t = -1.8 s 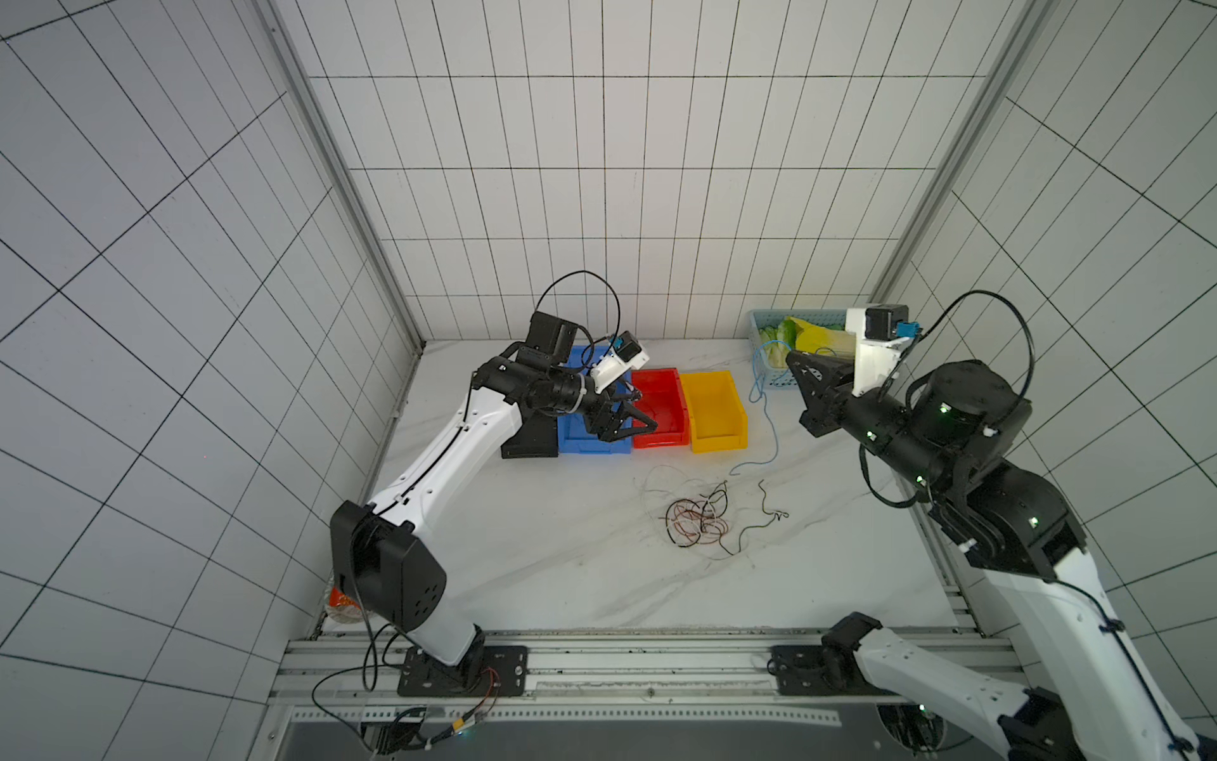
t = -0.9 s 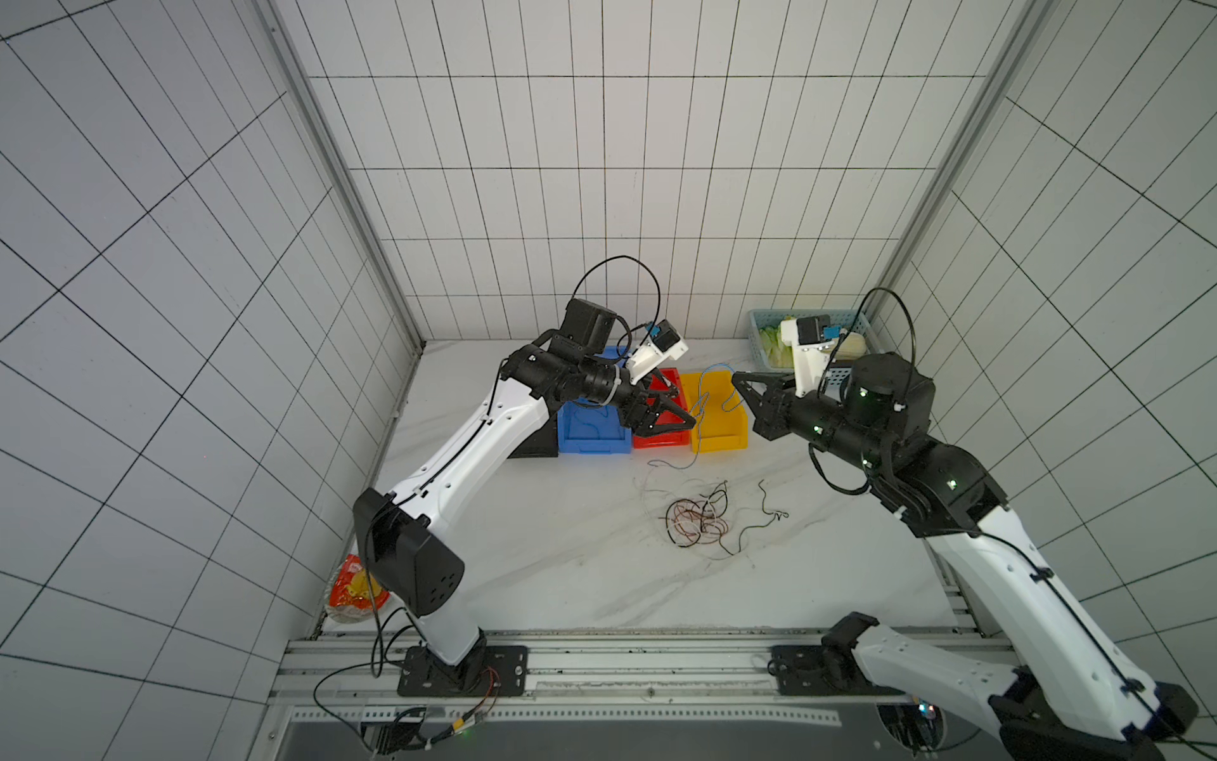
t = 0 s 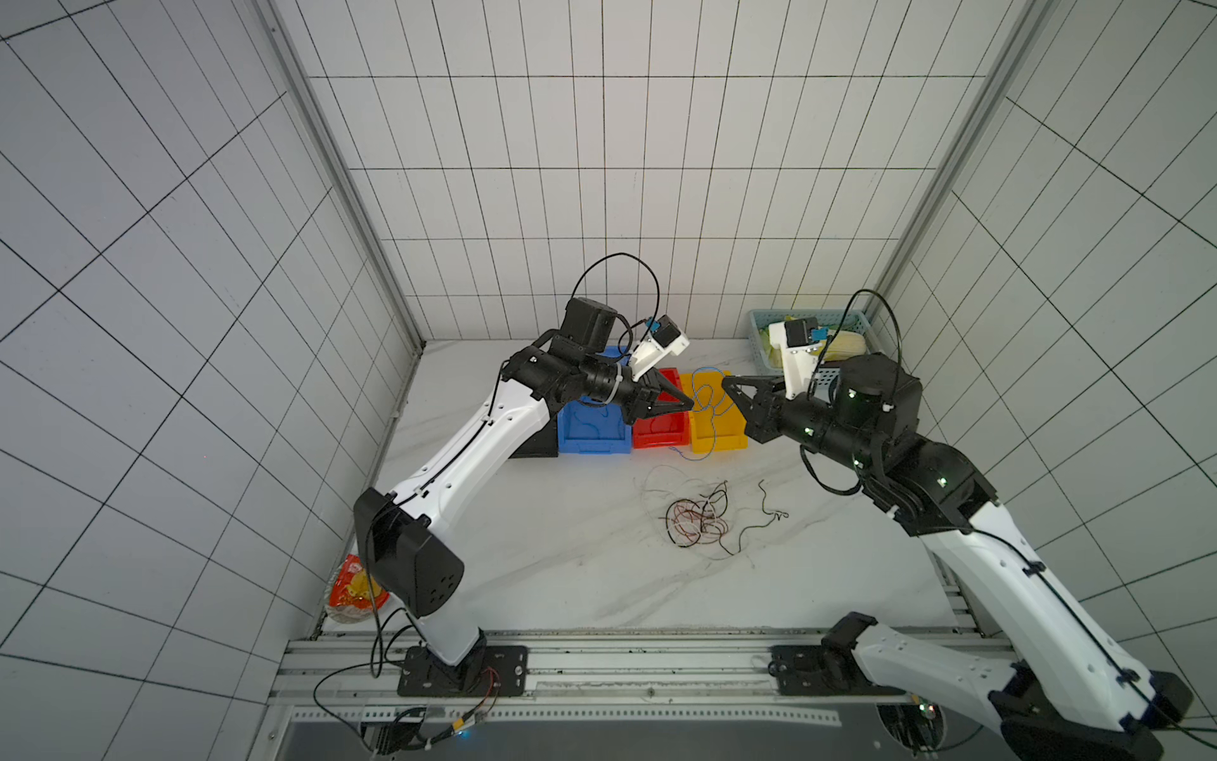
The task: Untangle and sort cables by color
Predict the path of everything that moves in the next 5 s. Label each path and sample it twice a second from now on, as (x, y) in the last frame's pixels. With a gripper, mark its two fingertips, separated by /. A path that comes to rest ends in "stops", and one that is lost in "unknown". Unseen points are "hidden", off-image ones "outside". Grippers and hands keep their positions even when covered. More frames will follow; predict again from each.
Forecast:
blue cable: (702, 409) (673, 443) (679, 462) (681, 451) (673, 439) (666, 426) (672, 424) (662, 430) (667, 430) (660, 447) (652, 430)
robot's left gripper: (689, 403)/(689, 404) (672, 424)/(672, 425) (660, 428)/(660, 430) (650, 427)/(654, 459) (649, 425)/(657, 460) (652, 427)/(652, 428) (645, 432)/(646, 435) (650, 423)/(658, 453) (654, 431)/(654, 432) (647, 435)/(647, 436) (641, 424)/(641, 424)
robot's right gripper: (723, 382)/(724, 382) (714, 415)/(716, 415) (702, 457)/(702, 456) (703, 428)/(704, 427) (689, 401)/(691, 401) (687, 399)/(689, 399) (699, 399)/(700, 399) (694, 402)/(695, 401) (687, 405)/(688, 404) (679, 427)/(705, 418) (680, 433)/(695, 424)

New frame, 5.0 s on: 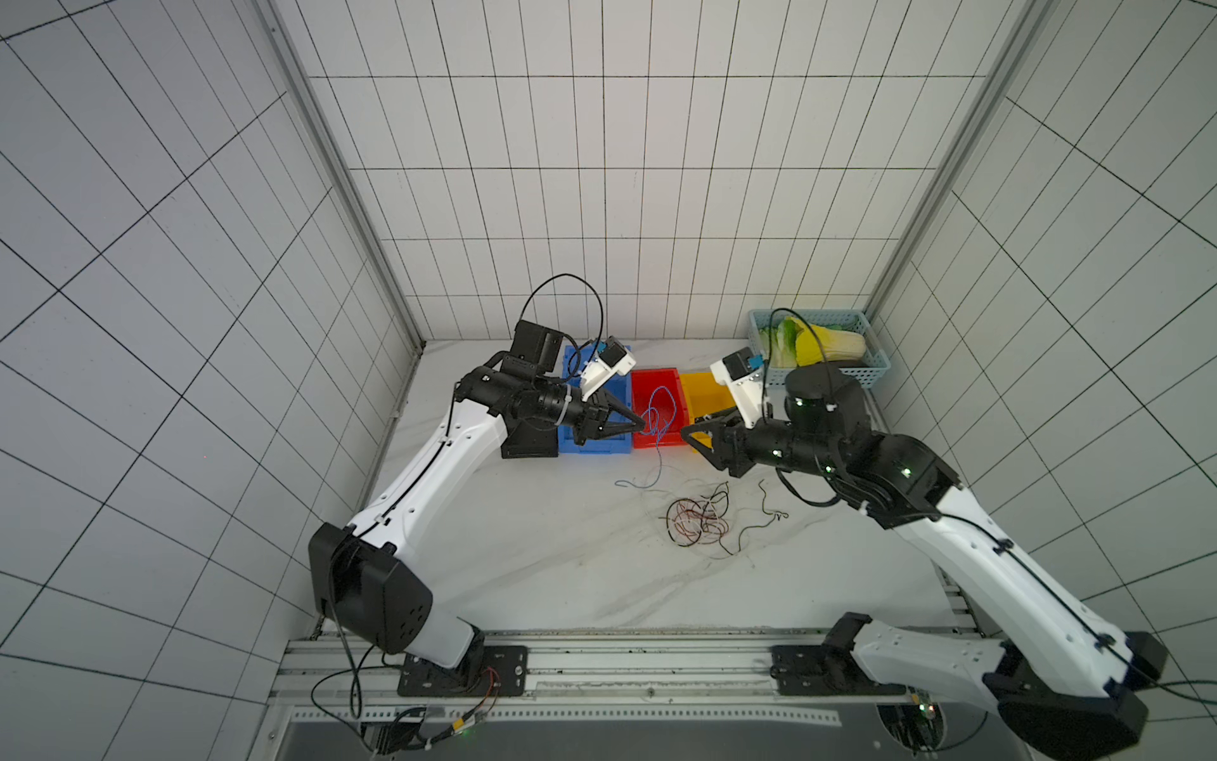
blue cable: (652, 430) (656, 430) (652, 426) (654, 422) (658, 426) (658, 425) (656, 431) (652, 460) (660, 445) (660, 443) (648, 439)
robot's left gripper: (641, 424)/(641, 424) (643, 424)/(643, 425) (643, 424)/(643, 425) (643, 418)/(643, 418) (644, 417)/(644, 418) (647, 420)/(647, 420) (628, 394)/(629, 395) (599, 369)/(600, 370) (634, 401)/(641, 412) (651, 424)/(654, 432) (650, 423)/(651, 424)
robot's right gripper: (680, 433)/(695, 424) (654, 434)/(669, 427) (653, 425)/(660, 422) (683, 431)/(692, 426) (654, 429)/(663, 424) (650, 419)/(658, 414) (655, 425)/(656, 424) (659, 464)/(659, 463) (668, 451)/(669, 450) (666, 450)/(666, 449) (658, 457)/(671, 434)

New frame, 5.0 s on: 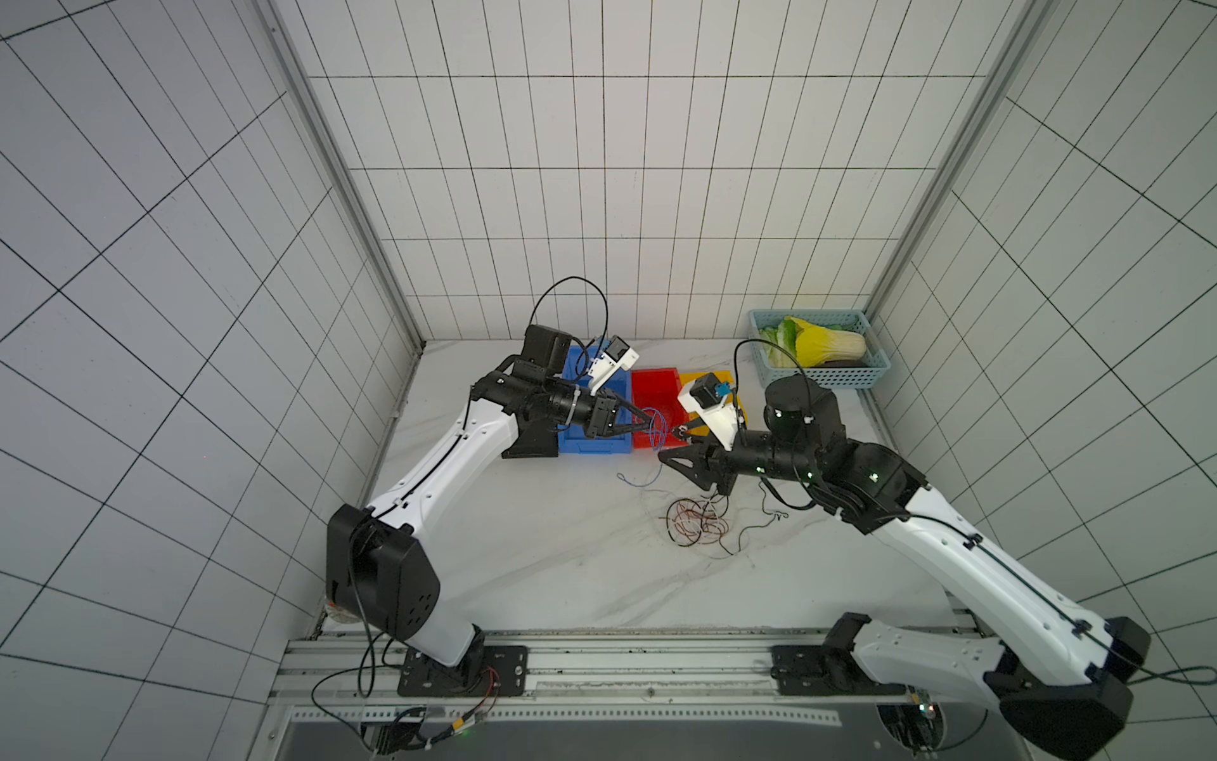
blue cable: (648, 439) (645, 436) (642, 432) (642, 430) (639, 430) (618, 422) (608, 419) (610, 419) (622, 416) (627, 411) (637, 409)
robot's left gripper: (650, 423)/(651, 424) (648, 419)/(648, 420) (645, 416)/(645, 417) (646, 415)/(647, 415) (647, 415)/(647, 415) (618, 389)/(619, 389) (608, 375)/(608, 375) (611, 361)/(612, 362) (613, 370)/(614, 371) (598, 370)/(606, 378) (603, 403)/(613, 420)
robot's right gripper: (658, 457)/(671, 434) (650, 414)/(663, 412) (643, 408)/(650, 412) (642, 439)/(654, 434) (625, 440)/(635, 432) (602, 480)/(606, 469) (618, 473)/(627, 457) (659, 417)/(680, 407) (626, 420)/(644, 404) (630, 396)/(631, 395) (647, 383)/(649, 382)

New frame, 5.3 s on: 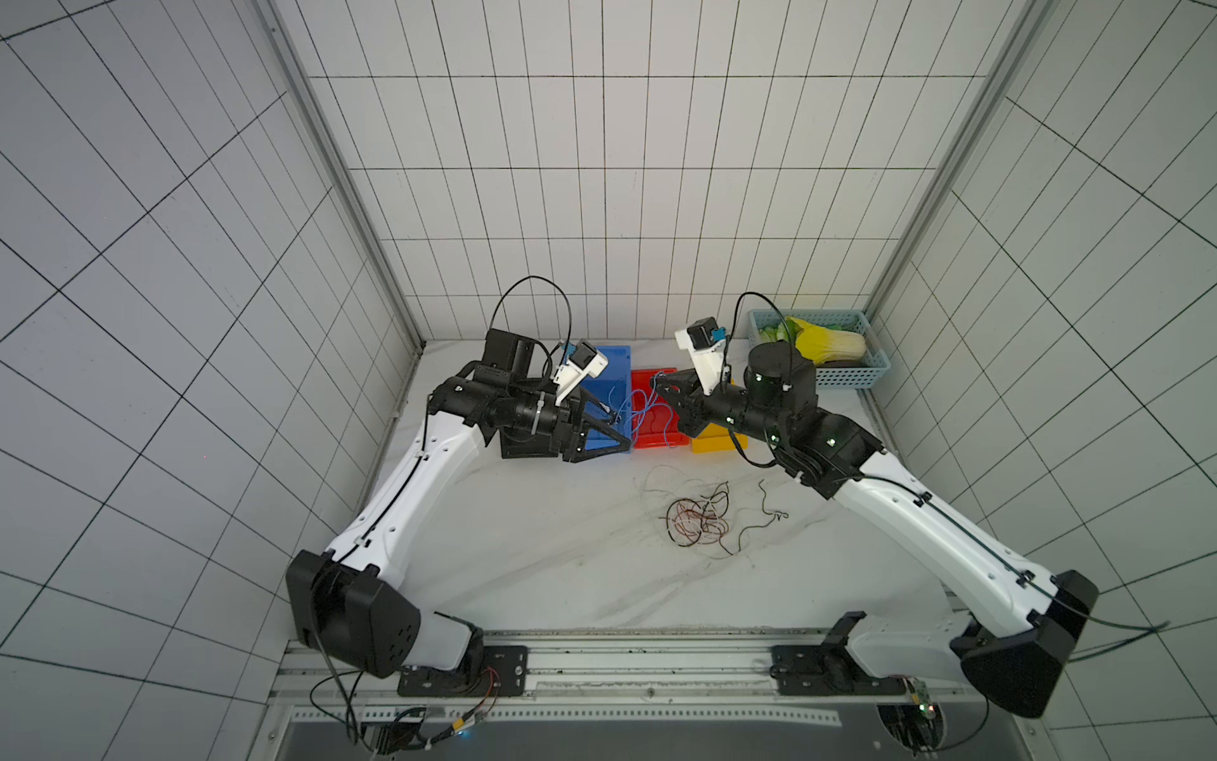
blue cable: (637, 409) (643, 403) (643, 394) (608, 379) (593, 400) stops
robot's left gripper: (619, 419)/(626, 443) (603, 411)/(604, 411) (566, 371)/(567, 372) (581, 360)/(582, 361) (579, 362)/(597, 368) (546, 337)/(574, 349) (557, 356)/(585, 368) (589, 442)/(609, 465) (595, 471)/(611, 497) stops
robot's right gripper: (651, 381)/(652, 380) (670, 381)/(671, 380) (704, 397)/(705, 397) (639, 376)/(640, 376) (617, 386)/(618, 386) (614, 387)/(620, 387) (654, 375)/(677, 374) (745, 486)/(796, 499) (765, 528)/(815, 555) (764, 528)/(803, 548) (780, 507)/(781, 507)

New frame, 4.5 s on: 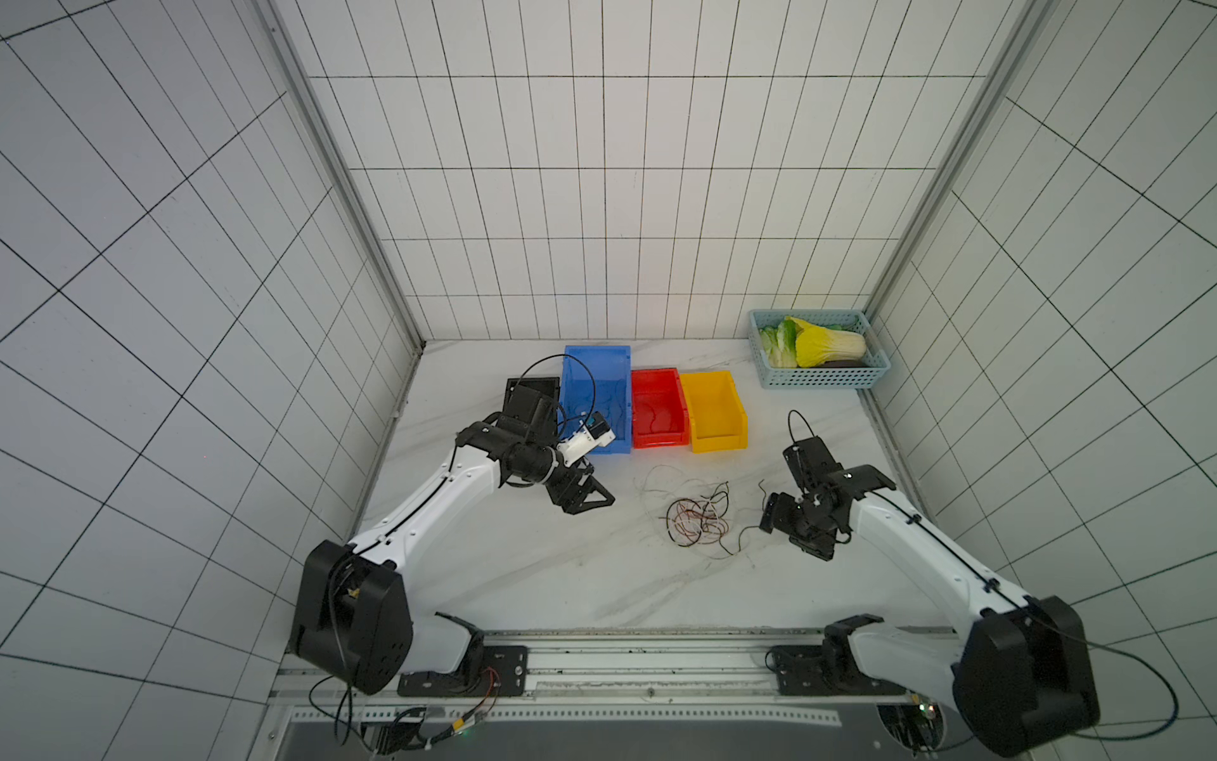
kinked black cable: (747, 519) (747, 519) (747, 519) (747, 519) (740, 518) (723, 509) (714, 496) (713, 492) (698, 479) (667, 454) (657, 454)
looped black cable: (692, 516) (692, 516) (692, 516) (692, 516) (692, 516) (692, 516) (691, 515) (690, 513) (687, 508) (671, 500) (663, 498)
red cable: (702, 521) (702, 521) (702, 521) (702, 521) (702, 521) (701, 521) (698, 520) (696, 517) (695, 516) (686, 505) (679, 502)
thin yellow cable: (694, 521) (694, 521) (694, 521) (694, 521) (694, 521) (693, 520) (691, 516) (690, 513) (686, 501) (670, 487) (663, 484)
robot's left gripper: (594, 472)/(610, 500) (592, 474)/(609, 502) (601, 440)/(617, 469) (626, 464)/(641, 493) (629, 471)/(644, 499) (654, 452)/(667, 477) (689, 441)/(700, 466) (719, 465)/(725, 481) (704, 447)/(704, 448) (680, 395)/(680, 395) (684, 398)/(685, 398)
robot's right gripper: (764, 528)/(803, 548) (780, 507)/(781, 507) (772, 462)/(797, 465) (764, 495)/(790, 506) (769, 514)/(771, 514) (737, 474)/(738, 474) (720, 451)/(721, 451) (722, 441)/(723, 441) (727, 446)/(753, 445) (708, 483)/(739, 482) (688, 474)/(711, 456)

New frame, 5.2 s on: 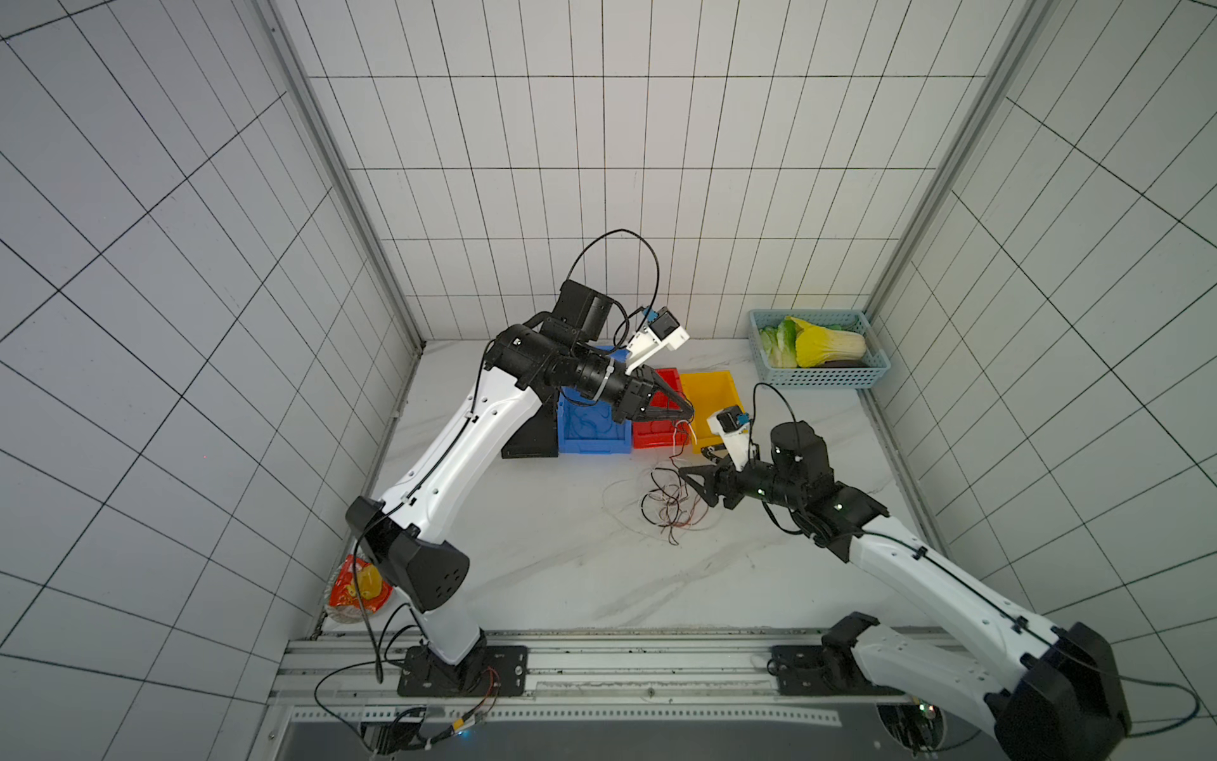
kinked black cable: (660, 462) (637, 474) (612, 422) (570, 378) (529, 333) (530, 325) (535, 335) (540, 350) (531, 398) stops
robot's left gripper: (689, 412)/(689, 413) (671, 421)/(671, 422) (599, 356)/(600, 358) (563, 336)/(563, 337) (521, 306)/(522, 307) (521, 294)/(522, 294) (512, 270)/(513, 270) (532, 329)/(533, 329) (522, 386)/(523, 386) (503, 379)/(504, 380) (511, 378)/(512, 378)
robot's right gripper: (679, 472)/(700, 453) (686, 471)/(686, 470) (729, 468)/(730, 467) (764, 480)/(765, 479) (759, 487)/(760, 487) (755, 487)/(756, 486) (748, 485)/(749, 484) (749, 483)/(750, 483) (748, 483)/(749, 483) stops

